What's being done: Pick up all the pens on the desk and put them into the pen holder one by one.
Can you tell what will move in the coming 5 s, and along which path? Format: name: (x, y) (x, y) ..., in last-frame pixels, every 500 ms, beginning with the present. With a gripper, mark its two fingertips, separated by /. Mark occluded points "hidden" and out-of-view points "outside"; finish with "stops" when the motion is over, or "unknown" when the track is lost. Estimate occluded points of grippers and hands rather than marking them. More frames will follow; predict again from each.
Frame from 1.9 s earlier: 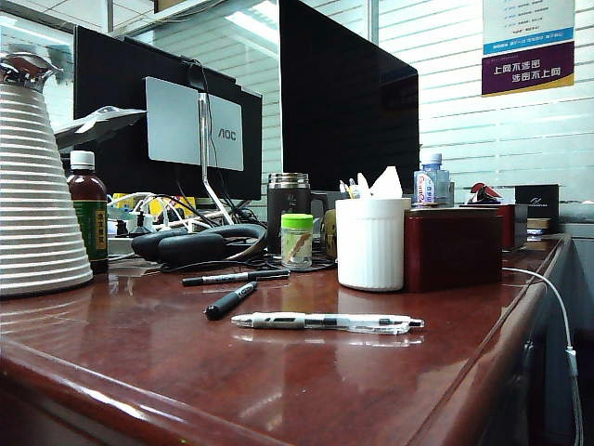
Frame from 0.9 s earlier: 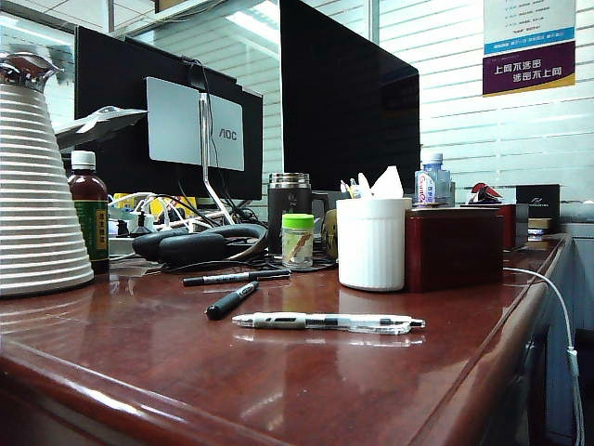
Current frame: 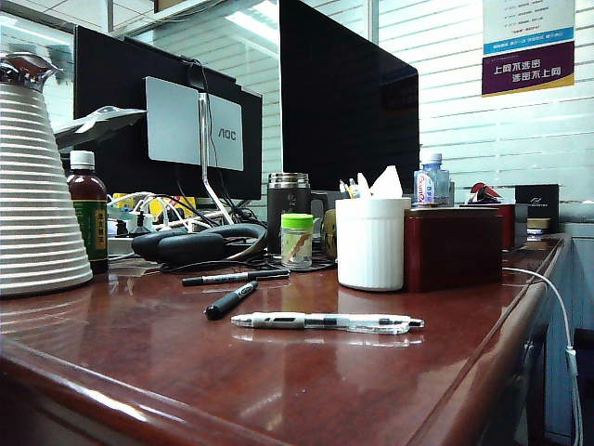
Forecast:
white and clear pen: (328, 322) (328, 322) (328, 322) (328, 322) (328, 322) (328, 322) (325, 309) (306, 216) (303, 52) (342, 114) (353, 161)
robot's left gripper: outside (77, 91)/(131, 56) (85, 200)/(148, 200) (141, 190)/(202, 183) (135, 204)/(195, 199) (128, 212)/(189, 207) (125, 215)/(186, 210) (121, 216)/(183, 213) (122, 216)/(183, 213) (121, 206)/(184, 206) (122, 232)/(186, 238)
robot's right gripper: outside (374, 89)/(398, 104) (379, 237)/(395, 234) (379, 310)/(386, 292) (367, 339)/(375, 319) (326, 328)/(339, 309) (277, 338)/(285, 329) (272, 295)/(276, 293) (297, 34)/(302, 37) (338, 104)/(343, 107) (338, 152)/(342, 154)

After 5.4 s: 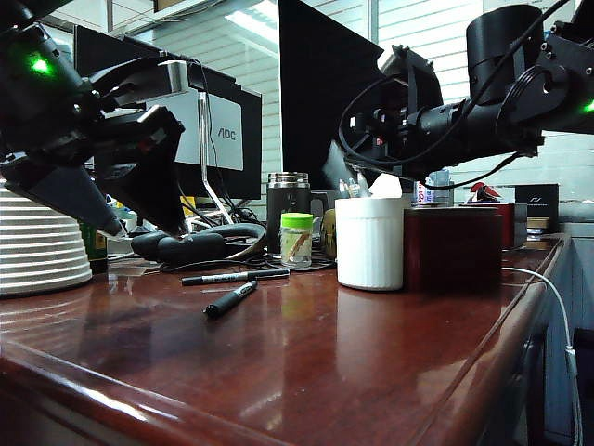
white and clear pen: (355, 193) (354, 221) stops
black marker pen: (231, 300) (231, 300) (231, 300) (238, 297) (294, 294) (384, 294) (384, 294) (382, 294) (377, 295) (359, 192) (357, 80)
robot's left gripper: (123, 232)/(186, 239) (129, 227)/(194, 229) (222, 229)/(289, 209) (212, 302)/(264, 297) (310, 124)/(311, 123) (233, 224)/(259, 220) (213, 243)/(240, 241) (199, 254)/(226, 254) stops
robot's right gripper: (338, 158)/(345, 161) (329, 88)/(341, 96) (393, 2)/(421, 27) outside/(437, 13) (434, 0)/(460, 23) (379, 196)/(403, 204) (358, 279)/(382, 277) (349, 304)/(372, 296) (358, 305)/(362, 304) (325, 174)/(329, 176) (337, 50)/(342, 52)

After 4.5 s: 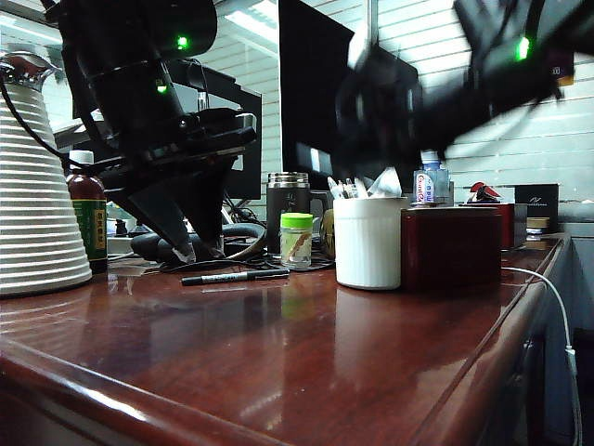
black marker pen: (356, 175) (357, 70) (354, 119) (354, 165) (354, 182) (356, 211) (357, 223) stops
black marker pen: (236, 277) (236, 277) (236, 277) (236, 277) (236, 277) (236, 277) (236, 277) (236, 277) (283, 183) (342, 82) (357, 79)
robot's left gripper: (196, 257)/(223, 256) (195, 257)/(222, 257) (184, 255)/(210, 258) (189, 250)/(214, 254) (189, 250)/(214, 254) (195, 233)/(218, 239) (191, 224)/(233, 220) (190, 267)/(225, 274) (244, 223)/(246, 222) (352, 84)/(354, 82) (407, 62)/(409, 60)
robot's right gripper: (324, 163)/(328, 164) (340, 49)/(345, 50) (336, 109)/(341, 111) (334, 153)/(340, 155) (329, 164)/(338, 166) (328, 105)/(346, 111) (394, 50)/(427, 65) (393, 44)/(425, 60) (397, 51)/(429, 66) (416, 42)/(447, 57) (469, 3)/(501, 17)

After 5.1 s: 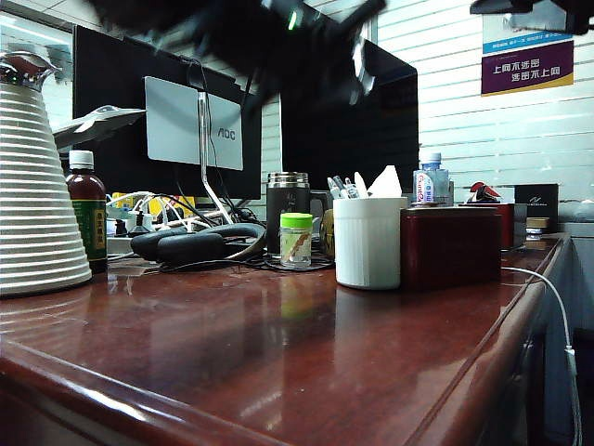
black marker pen: (359, 79) (356, 120) (361, 153) (357, 160) (366, 131) (392, 115) (412, 119) (415, 116) (396, 108) (360, 142) (361, 159)
robot's left gripper: (378, 78)/(380, 76) (372, 134)/(374, 132) (373, 165)/(375, 163) (364, 188)/(367, 186) (372, 181)/(374, 179) (404, 143)/(406, 142) (420, 153)/(422, 152) (421, 144)/(421, 144) (383, 162)/(384, 161) (320, 193)/(320, 193) (317, 202)/(317, 202)
robot's right gripper: (470, 4)/(503, 18) (469, 30)/(502, 45) (471, 35)/(501, 46) (469, 40)/(498, 52) (462, 38)/(489, 51) (413, 66)/(437, 85) (400, 102)/(423, 127) (388, 111)/(391, 115) (378, 104)/(381, 108) (331, 152)/(335, 154) (337, 172)/(341, 173)

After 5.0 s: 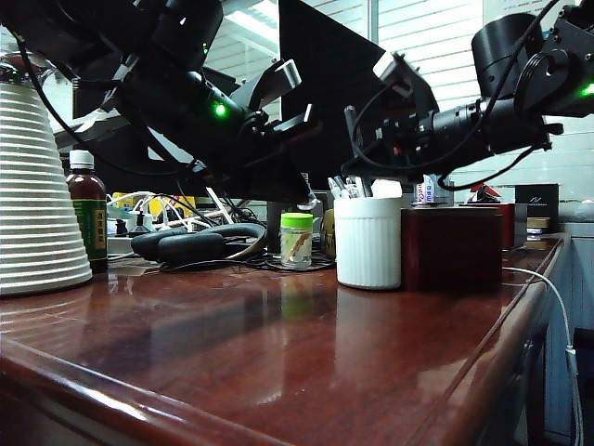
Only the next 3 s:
black marker pen: (361, 159) (360, 174) (356, 212) stops
robot's left gripper: (317, 202)/(317, 202) (316, 196)/(317, 196) (315, 182)/(315, 182) outside outside outside outside
robot's right gripper: (337, 172)/(341, 174) (332, 179)/(348, 185) (332, 148)/(349, 155) outside outside outside outside

